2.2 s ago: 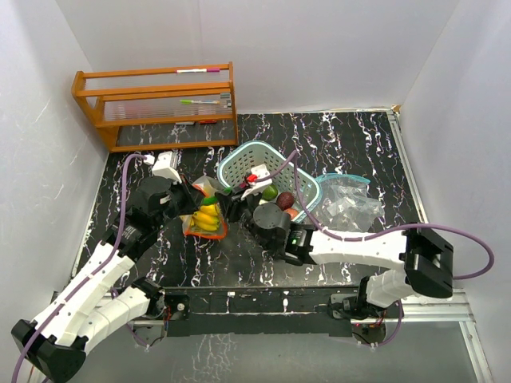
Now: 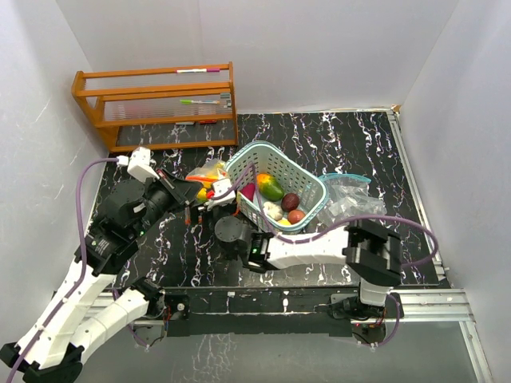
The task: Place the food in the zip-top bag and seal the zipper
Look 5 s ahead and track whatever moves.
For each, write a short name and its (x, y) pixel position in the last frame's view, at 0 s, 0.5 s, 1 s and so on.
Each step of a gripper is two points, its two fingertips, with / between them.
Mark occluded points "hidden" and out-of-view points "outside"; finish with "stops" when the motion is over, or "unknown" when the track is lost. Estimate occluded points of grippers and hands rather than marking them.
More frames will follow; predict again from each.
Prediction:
clear bag with orange zipper: (207, 182) (202, 203) (198, 223) (200, 222) (199, 220) stops
yellow banana bunch: (208, 187) (203, 206) (199, 225) stops
white garlic bulb: (272, 211) hidden hidden (274, 210) (274, 210) (273, 211) (275, 214) (277, 216) (265, 202) (250, 185) (219, 199)
small red chili pepper: hidden hidden hidden hidden hidden hidden hidden hidden hidden (246, 199) (223, 219)
robot's left gripper: (201, 183)/(202, 183) (186, 194)/(187, 194) (193, 205)/(194, 204) (201, 205)/(202, 204) (197, 201)/(198, 201) (192, 200)/(193, 200) (191, 200)/(192, 199) (191, 200)/(192, 199) (191, 200)/(193, 199) (196, 199)/(197, 199) (200, 196)/(201, 195)
robot's right gripper: (191, 195)/(215, 188) (219, 179)/(252, 169) (241, 196)/(271, 187) (258, 177)/(286, 173) (262, 194)/(287, 187) (259, 204)/(281, 196) (260, 217)/(277, 210) (269, 218)/(273, 216) (269, 196)/(273, 194) (257, 185)/(260, 183) (220, 208)/(222, 206)

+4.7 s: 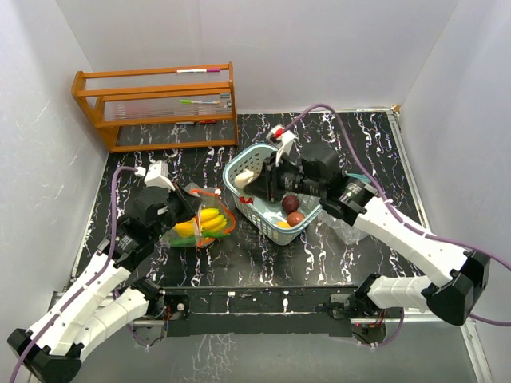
clear bag with orange zipper: (199, 219) (199, 217) (198, 215) (196, 213) (196, 212) (198, 211) (200, 207) (200, 206) (202, 208) (206, 210) (202, 208)
yellow banana bunch: (200, 223) (199, 222) (198, 220) (196, 217) (196, 216) (200, 217) (207, 215) (208, 213) (209, 216) (214, 218) (208, 218)
green chili pepper: (200, 237) (200, 235) (200, 233) (199, 230) (199, 228) (202, 227) (204, 226) (204, 226) (207, 228) (210, 230) (213, 228)
white garlic bulb: (244, 179) (217, 202) (209, 206) (204, 203) hidden (199, 206) (200, 203) (203, 202) (200, 203) (197, 205) hidden
small red chili pepper: (246, 199) (220, 223) (211, 225) (203, 219) hidden hidden (184, 213) (183, 212) hidden hidden (187, 233)
robot's left gripper: (199, 198)/(200, 198) (199, 196)/(200, 195) (199, 196)/(200, 196) (197, 194)/(198, 194) (200, 197)/(201, 196) (190, 192)/(191, 191) (185, 184)/(186, 183) (185, 183)/(186, 182) (185, 190)/(186, 190) (192, 201)/(193, 201) (195, 195)/(200, 193)
robot's right gripper: (244, 188)/(247, 186) (220, 208)/(222, 206) (213, 219)/(216, 217) (198, 209)/(201, 207) (196, 197)/(206, 194) (197, 197)/(220, 187) (218, 213)/(239, 203) (220, 220)/(234, 214) (227, 214)/(228, 213) (216, 203)/(218, 202) (213, 196)/(215, 195)

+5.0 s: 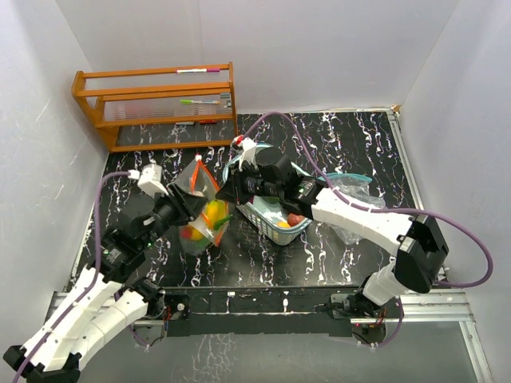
clear bag with orange zipper: (202, 207) (218, 211) (224, 214) (223, 217) (224, 220) (229, 221) (235, 220) (239, 220) stops
yellow banana bunch: (208, 218) (222, 215) (227, 216) (227, 219) (228, 221) (232, 220) (236, 219) (239, 218) stops
green chili pepper: (213, 228) (228, 228) (235, 231) (237, 235) (241, 237) (248, 237) (253, 235) (258, 234) (263, 233) stops
white garlic bulb: hidden (210, 220) (208, 220) (208, 220) (209, 221) (213, 221) (215, 222) (216, 222) (218, 225) stops
reddish-orange peach: (295, 219) (298, 216) (299, 216) (299, 216) (299, 216) (299, 216) (299, 216) (300, 215) (302, 213) stops
small yellow-orange fruit: (283, 225) (284, 223) (284, 223) (284, 223) (284, 223) (284, 222) (285, 222) (287, 221) (289, 220) stops
robot's left gripper: (200, 200)/(207, 198) (205, 216)/(219, 212) (182, 190)/(202, 185) (181, 182)/(202, 176) (191, 178)/(205, 173) (177, 173)/(198, 173) (202, 185)/(213, 192) (216, 195)/(222, 203) (225, 198)/(228, 205) (218, 193)/(221, 201) (218, 183)/(224, 195)
robot's right gripper: (215, 196)/(217, 195) (219, 199)/(220, 198) (223, 203)/(224, 202) (225, 206)/(226, 205) (227, 209)/(228, 208) (245, 203)/(245, 202) (251, 203)/(251, 202) (257, 198)/(257, 197) stops

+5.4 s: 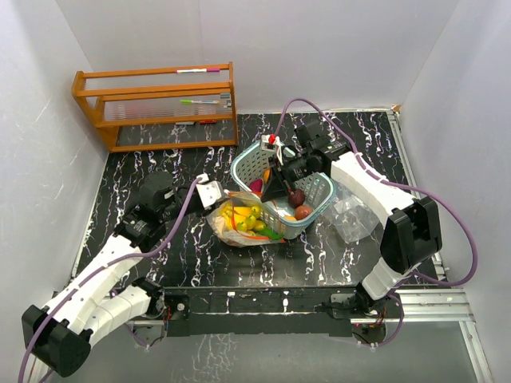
clear bag with orange zipper: (243, 221) (237, 217) (232, 214) (229, 216) (227, 220) (225, 222) (225, 222) (222, 218) (218, 216) stops
yellow banana bunch: (241, 218) (234, 216) (227, 214) (223, 215) (222, 217) (220, 218) (220, 219) (216, 216) (212, 214) stops
green chili pepper: (265, 233) (264, 226) (263, 218) (258, 219) (252, 223) (250, 222) (250, 221) (245, 214) (243, 197) (246, 186) (239, 200)
white garlic bulb: (220, 226) (214, 226) (209, 226) (207, 229) (206, 231) (204, 235) (202, 236) (200, 234) stops
robot's left gripper: (226, 188)/(229, 197) (227, 191)/(228, 193) (215, 181)/(216, 182) (204, 191)/(205, 192) (202, 197)/(203, 198) (199, 199)/(200, 200) stops
robot's right gripper: (260, 199)/(260, 198) (262, 197)/(262, 196) (267, 174)/(276, 160) (284, 206)/(295, 199) (264, 223)/(274, 215) (264, 221)/(271, 218) (265, 223)/(270, 221) (263, 207)/(265, 206) (259, 189)/(261, 188) (269, 179)/(272, 177) (269, 199)/(271, 198)

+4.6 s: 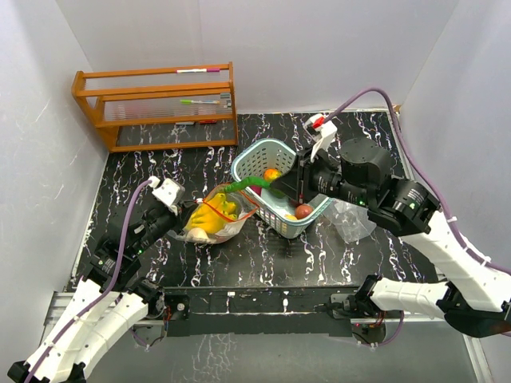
green chili pepper: (247, 184) (236, 205) (226, 214) (216, 213) (210, 218) (210, 221) stops
robot's right gripper: (271, 183)/(273, 181) (264, 205)/(266, 204) (246, 208)/(247, 207) (236, 214)/(237, 212) (229, 209)/(230, 208) (230, 208)/(242, 198) (226, 193)/(235, 177) (213, 202)/(215, 184) (204, 206)/(203, 188) (197, 198)/(197, 192) (197, 201)/(196, 194)

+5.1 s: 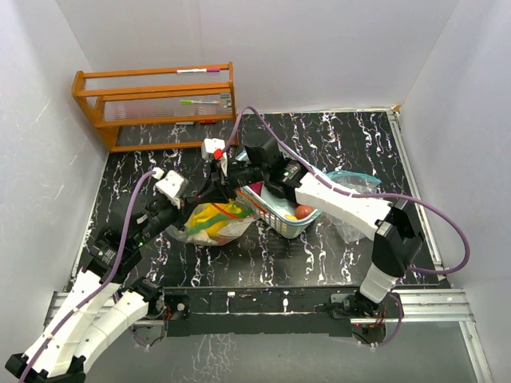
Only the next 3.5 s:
clear bag with orange zipper: (215, 219) (214, 219) (212, 221) (227, 223) (234, 225) (236, 227) stops
yellow banana bunch: (213, 218) (213, 218) (214, 222) (227, 224) (232, 226) (233, 228) stops
green chili pepper: (213, 221) (214, 221) (216, 218) (228, 220) (234, 222) (234, 224) stops
white garlic bulb: (200, 237) (200, 238) (200, 242) (212, 241) (217, 241) (218, 243) (218, 243) (221, 246)
small red chili pepper: (223, 240) (222, 241) (221, 247) (234, 248) (240, 249) (241, 249) stops
robot's left gripper: (199, 199)/(200, 199) (197, 197)/(198, 198) (191, 184)/(192, 185) (178, 170)/(180, 171) (206, 186)/(219, 202) (215, 193)/(227, 211) (226, 196)/(232, 206) (234, 207)/(235, 208)
robot's right gripper: (197, 201)/(196, 195) (198, 197)/(198, 194) (220, 194)/(220, 191) (235, 200)/(236, 197) (235, 203)/(236, 201) (237, 207)/(237, 204) stops

